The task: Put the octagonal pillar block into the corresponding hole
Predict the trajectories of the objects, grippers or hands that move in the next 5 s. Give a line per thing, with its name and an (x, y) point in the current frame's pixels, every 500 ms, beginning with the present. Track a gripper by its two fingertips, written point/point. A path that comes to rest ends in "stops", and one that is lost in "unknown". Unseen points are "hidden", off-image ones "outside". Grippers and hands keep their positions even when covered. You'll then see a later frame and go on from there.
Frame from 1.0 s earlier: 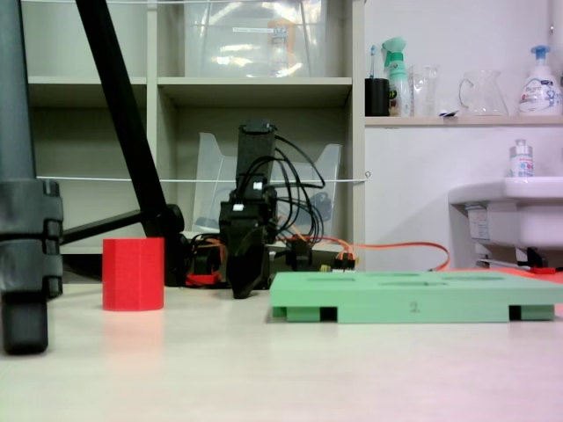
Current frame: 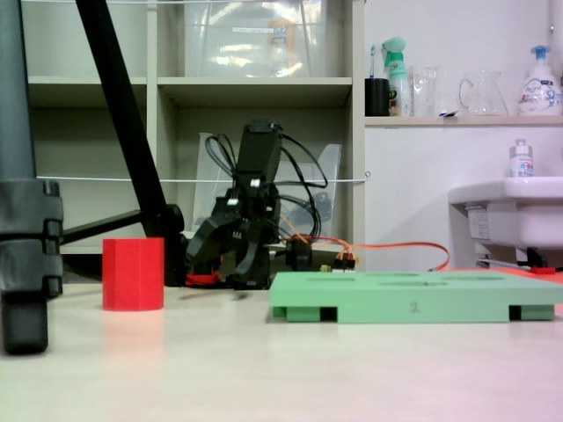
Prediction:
red octagonal pillar block: (133, 274) (133, 274) (132, 274) (131, 274) (128, 274) (144, 255) (203, 222) (361, 191) (431, 219) (459, 229) (468, 234)
gripper: (194, 267)/(229, 277) (148, 187)/(191, 191) (100, 233)/(160, 238) (92, 252)/(153, 256) (89, 273)/(146, 274) (98, 266)/(150, 267) (173, 216)/(220, 215) (341, 186)/(390, 177) (401, 216)/(448, 203) (436, 229)/(483, 210) (439, 235)/(486, 214)

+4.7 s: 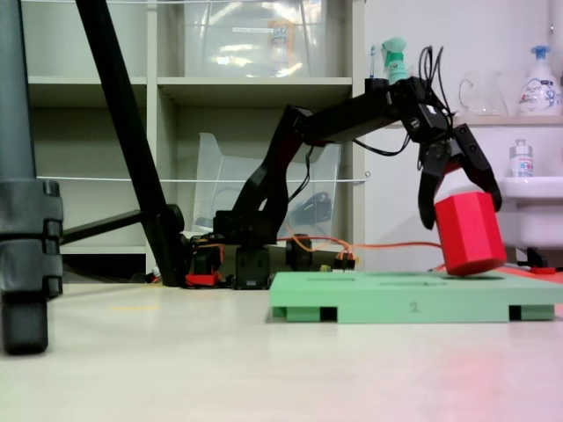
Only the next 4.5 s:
red octagonal pillar block: (470, 233) (467, 235) (464, 238) (467, 248) (470, 259) (474, 271) stops
gripper: (441, 233)/(487, 213) (439, 234)/(486, 214) (433, 233)/(481, 212) (440, 243)/(488, 224) (444, 263)/(494, 245) (436, 208)/(490, 185) (237, 45)/(286, 68) (199, 165)/(213, 200) (230, 279)/(236, 303) (231, 279)/(237, 303)

